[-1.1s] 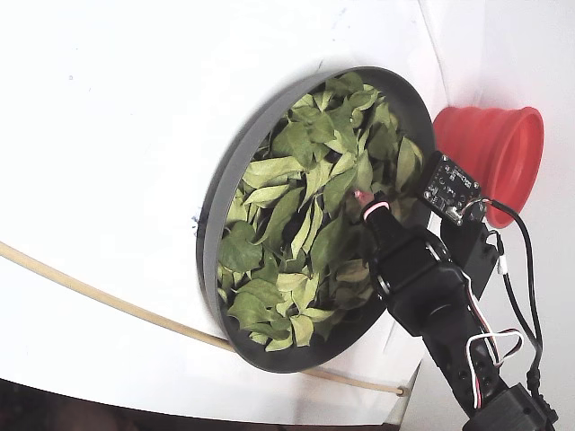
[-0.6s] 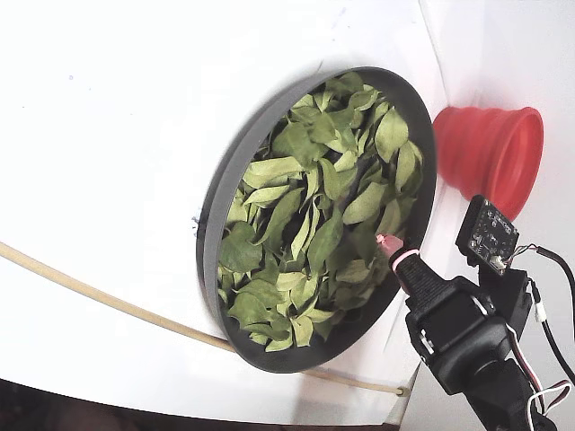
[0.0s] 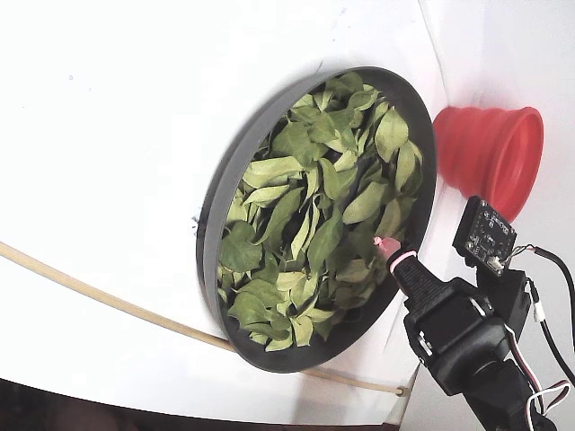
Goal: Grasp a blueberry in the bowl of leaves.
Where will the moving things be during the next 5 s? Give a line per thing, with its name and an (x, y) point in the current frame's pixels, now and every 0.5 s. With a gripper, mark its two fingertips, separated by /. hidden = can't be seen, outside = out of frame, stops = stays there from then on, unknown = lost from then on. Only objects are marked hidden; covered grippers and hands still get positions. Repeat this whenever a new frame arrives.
gripper: (399, 264)/(392, 254) (399, 264)/(392, 254) (392, 264)/(385, 253) (375, 262)/(369, 251) (368, 256)/(362, 244) (372, 241)/(368, 229) (354, 240)/(350, 228) (349, 239)/(345, 227) (342, 239)/(338, 227) stops

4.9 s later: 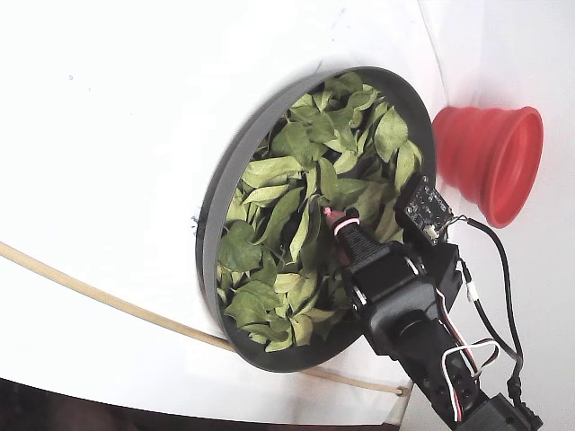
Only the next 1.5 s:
dark green leaf: (316, 242) (318, 244) (334, 244) (349, 244)
gripper: (340, 238)/(338, 232) (345, 236)/(342, 230) (363, 233)/(360, 227) (381, 233)/(378, 228)

